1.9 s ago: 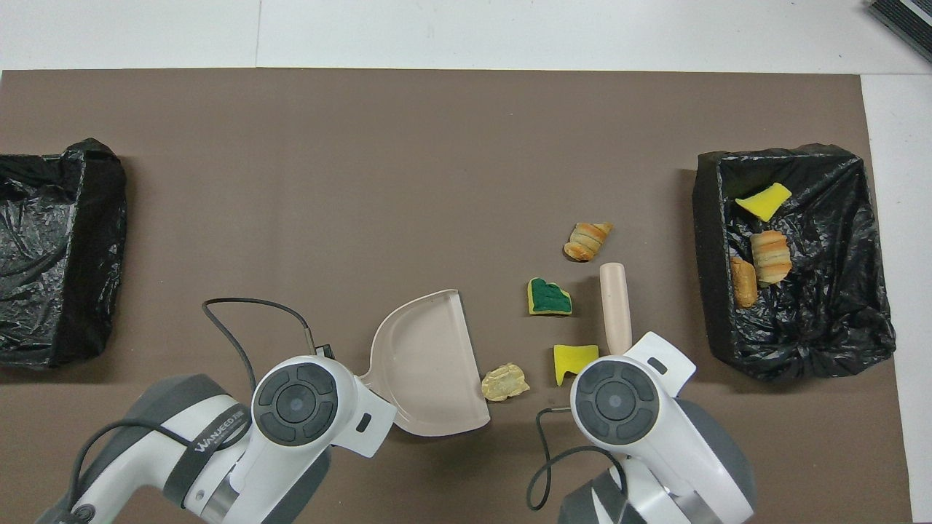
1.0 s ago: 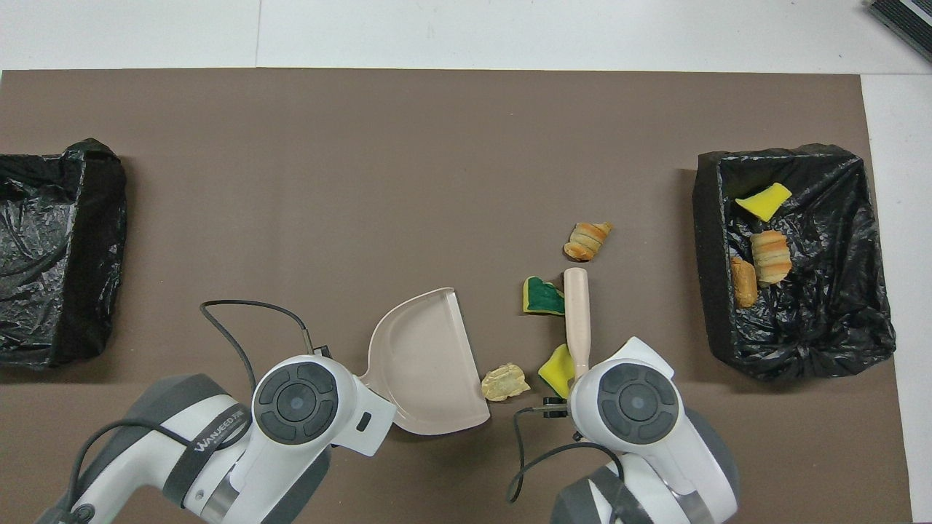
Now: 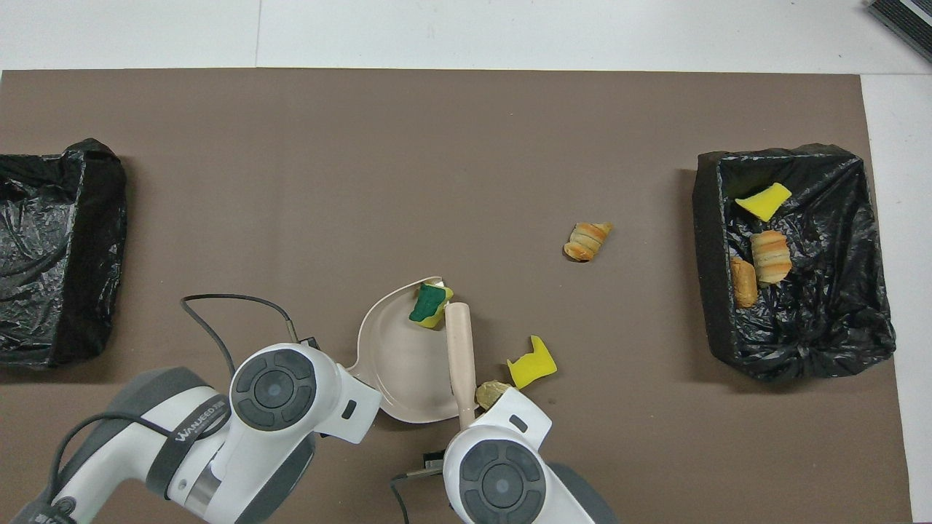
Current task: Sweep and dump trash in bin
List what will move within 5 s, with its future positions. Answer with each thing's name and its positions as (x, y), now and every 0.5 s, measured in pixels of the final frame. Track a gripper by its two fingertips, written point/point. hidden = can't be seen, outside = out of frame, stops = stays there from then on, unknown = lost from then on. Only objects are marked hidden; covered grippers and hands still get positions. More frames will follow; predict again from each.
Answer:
beige dustpan: (395, 352) (393, 350) (403, 367) (412, 386) (409, 387) (399, 354) (388, 319) (373, 251) (367, 251) (367, 269) (377, 284)
beige hand brush: (465, 390) (506, 404) (564, 397) (572, 415) (513, 426) (509, 398) (508, 368) (611, 261) (646, 250) (591, 277) (504, 304)
green and yellow sponge piece: (430, 304) (429, 307) (440, 325) (448, 341) (446, 343) (435, 311) (423, 277) (407, 211) (401, 212) (400, 230) (411, 245)
yellow sponge piece: (532, 362) (532, 362) (532, 362) (532, 362) (486, 379) (451, 354) (417, 327) (398, 263) (392, 263) (391, 280) (401, 294)
striped orange croissant: (587, 240) (587, 240) (587, 240) (587, 240) (587, 240) (587, 240) (587, 240) (587, 240) (587, 240) (558, 260) (473, 287)
pale pastry piece: (495, 397) (497, 399) (498, 400) (498, 400) (480, 421) (457, 394) (433, 365) (423, 297) (418, 296) (415, 313) (428, 329)
robot's left gripper: (327, 392)/(321, 374) (315, 373)/(310, 355) (329, 390)/(327, 371) (341, 418)/(337, 398) (341, 423)/(336, 405) (336, 401)/(331, 383) (318, 353)/(313, 335) (300, 280)/(295, 262) (294, 278)/(290, 260) (294, 295)/(291, 278) (301, 312)/(297, 294)
robot's right gripper: (480, 452)/(463, 454) (511, 488)/(493, 490) (573, 462)/(555, 461) (583, 482)/(565, 480) (526, 486)/(509, 486) (492, 497)/(474, 498) (519, 438)/(501, 439) (636, 303)/(619, 306) (677, 290)/(661, 295) (609, 320)/(593, 322) (513, 351)/(497, 352)

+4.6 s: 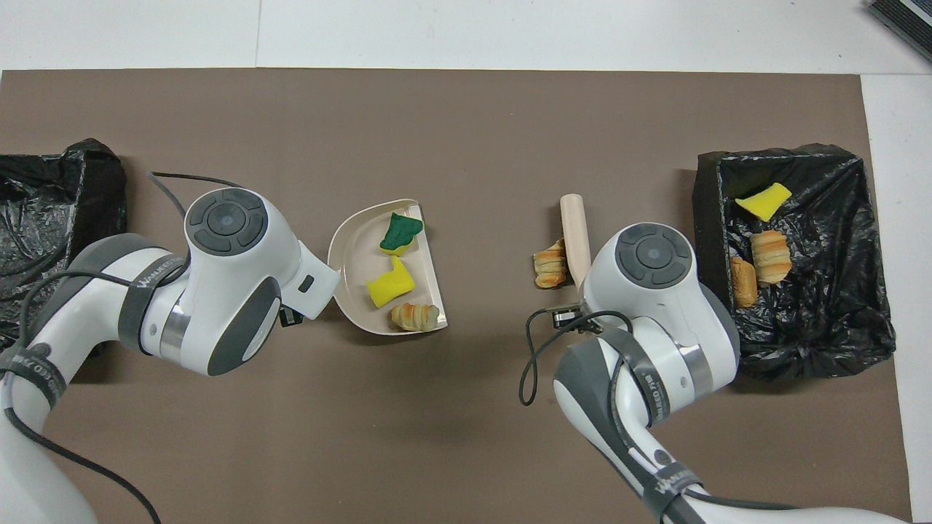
beige dustpan: (367, 272) (378, 286) (384, 289) (369, 280) (333, 257) (265, 221) (150, 205) (32, 228) (3, 233) hidden hidden
beige hand brush: (582, 281) (492, 307) (445, 340) (453, 359) (515, 345) (536, 361) (496, 393) (453, 430) (442, 438) stops
green and yellow sponge piece: (400, 233) (413, 247) (411, 254) (395, 244) (360, 222) (295, 185) (180, 167) (57, 186) (9, 190) (7, 200) (7, 201)
yellow sponge piece: (390, 282) (403, 296) (386, 297) (364, 277) (327, 254) (258, 219) (145, 201) (30, 217) hidden hidden hidden
striped orange croissant: (553, 263) (460, 291) (417, 306) (393, 298) (357, 277) (290, 244) (172, 227) (44, 247) hidden (7, 253) (6, 253)
pale pastry piece: (415, 316) (430, 331) (416, 339) (398, 326) (362, 306) (293, 273) (174, 260) (44, 283) hidden (9, 288) (1, 288)
robot's left gripper: (294, 296)/(291, 279) (306, 314)/(302, 297) (317, 319)/(313, 302) (303, 306)/(300, 289) (262, 284)/(258, 267) (182, 249)/(180, 231) (51, 219)/(50, 199) outside outside outside outside
robot's right gripper: (599, 324)/(583, 326) (501, 356)/(485, 357) (446, 394)/(430, 393) (444, 423)/(427, 421) (526, 410)/(507, 408) (548, 432)/(530, 430) (491, 470)/(473, 470) (458, 503)/(441, 505) (456, 500)/(439, 501) (458, 466)/(416, 466) (512, 383)/(453, 371)

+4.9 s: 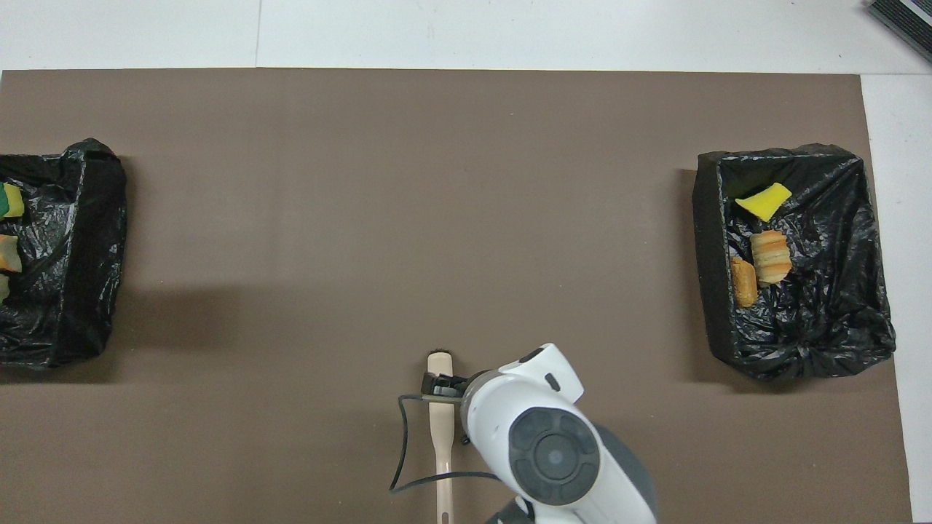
beige dustpan: hidden hidden (22, 208) (129, 201) (264, 183) (340, 203) (399, 212) (419, 211) stops
robot's left gripper: outside outside outside (26, 249)/(15, 230) (220, 248)/(204, 236) (327, 265)/(309, 260) (415, 279)/(397, 280) (432, 268)/(414, 271) (415, 231)/(362, 242) (329, 190)/(267, 200) (201, 190)/(132, 188)
robot's right gripper: (499, 395)/(441, 384) (618, 282)/(559, 267) (778, 234)/(704, 222) (916, 250)/(823, 244) outside/(852, 239) (920, 280)/(831, 276) (889, 269)/(798, 270) (880, 240)/(788, 241) (877, 251)/(785, 248) (875, 270)/(784, 267) (875, 272)/(784, 269)

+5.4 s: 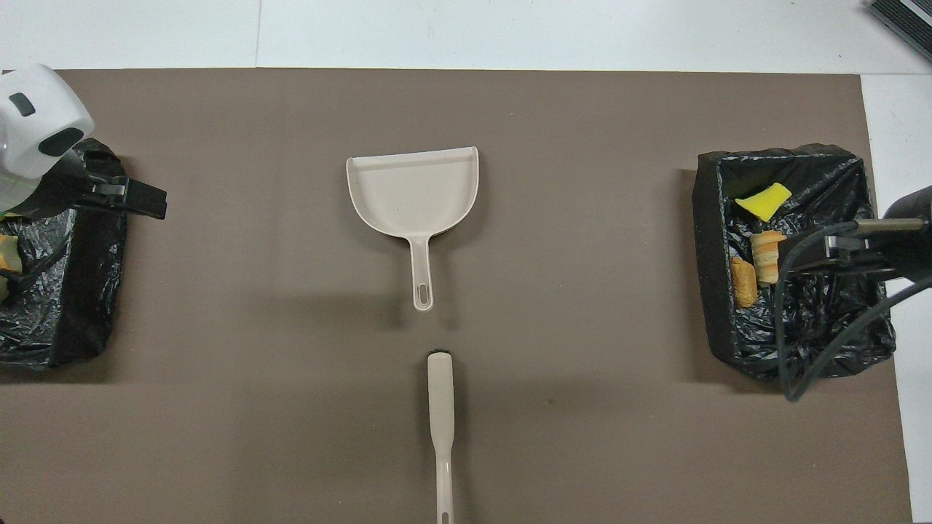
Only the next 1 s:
robot's left gripper: (157, 208)/(82, 201) (135, 226)/(55, 217) (129, 235)/(49, 226)

